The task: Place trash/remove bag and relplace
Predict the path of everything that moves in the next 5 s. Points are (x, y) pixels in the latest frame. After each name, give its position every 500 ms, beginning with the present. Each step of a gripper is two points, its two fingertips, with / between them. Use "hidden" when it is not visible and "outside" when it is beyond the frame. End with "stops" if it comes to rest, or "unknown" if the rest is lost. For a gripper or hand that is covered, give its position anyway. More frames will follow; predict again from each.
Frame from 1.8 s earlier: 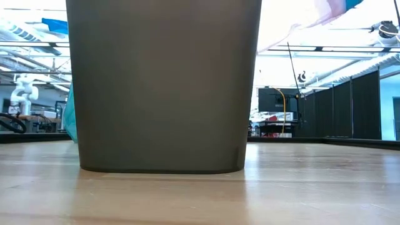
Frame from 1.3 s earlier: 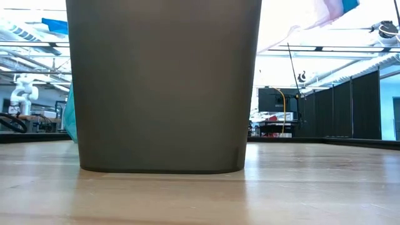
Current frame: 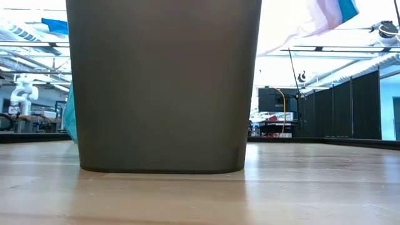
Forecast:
dark brown trash bin: (164, 74) (164, 74) (164, 74) (164, 74) (165, 74) (165, 74) (165, 74) (165, 74) (184, 74) (193, 74) (185, 74)
pink trash bag with blue drawstring: (275, 16) (275, 15) (257, 14) (229, 14) (223, 17) (220, 22) (209, 27) (207, 32) hidden hidden hidden

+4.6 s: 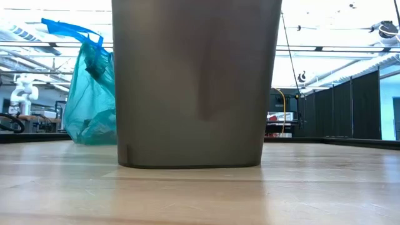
dark brown trash bin: (194, 74) (183, 74) (182, 74) (182, 74) (180, 74) (173, 74) stops
pink trash bag with blue drawstring: hidden hidden hidden (191, 38) (189, 39) (181, 43) (181, 43) (180, 43) (180, 42) (180, 41) hidden

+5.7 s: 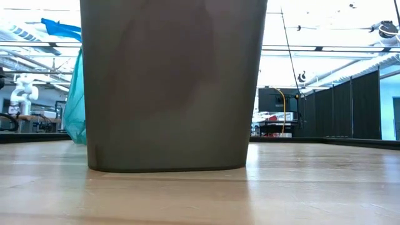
dark brown trash bin: (171, 74) (167, 73) (166, 72) (166, 72) (167, 73) (174, 69) (187, 72) (185, 74) (184, 69) (175, 71) (167, 74)
pink trash bag with blue drawstring: hidden hidden hidden hidden hidden (184, 47) hidden hidden hidden (175, 47) (175, 47)
left gripper: outside outside outside outside outside outside (136, 30)/(141, 27) outside (128, 22)/(133, 19) outside outside

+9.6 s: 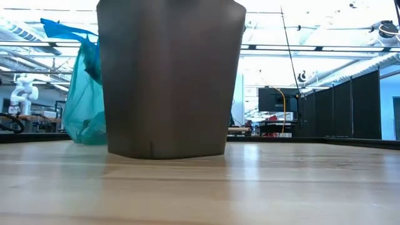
pink trash bag with blue drawstring: hidden hidden hidden (174, 44) (168, 43) (163, 41) (161, 41) (162, 42) (165, 44) (168, 45) (171, 48)
left gripper: outside outside outside (117, 18)/(121, 16) (116, 18)/(120, 16) (109, 13)/(113, 11) outside (101, 15)/(106, 13) (102, 23)/(106, 21) (102, 31)/(106, 29) (99, 39)/(104, 38)
right gripper: outside outside outside (198, 13)/(202, 15) outside outside outside outside outside (226, 22)/(230, 24) (234, 32)/(238, 34)

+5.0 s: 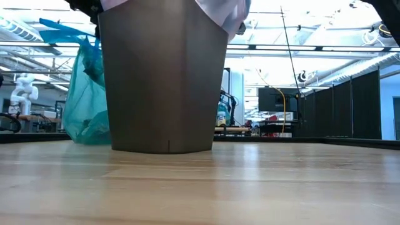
dark brown trash bin: (162, 75) (156, 74) (166, 72) (166, 72) (167, 72) (167, 72) (168, 72) (168, 72) (168, 72) (168, 72) (175, 72)
left gripper: (99, 39)/(104, 38) (91, 47)/(96, 46) (93, 47)/(98, 45) (96, 45)/(101, 43) (93, 52)/(99, 50) (97, 43)/(102, 41) (100, 31)/(105, 29) outside outside outside (107, 32)/(112, 25)
right gripper: (234, 32)/(238, 34) (227, 43)/(233, 45) (232, 43)/(237, 44) (233, 35)/(238, 37) (233, 43)/(238, 45) (236, 38)/(241, 40) (236, 38)/(241, 39) stops

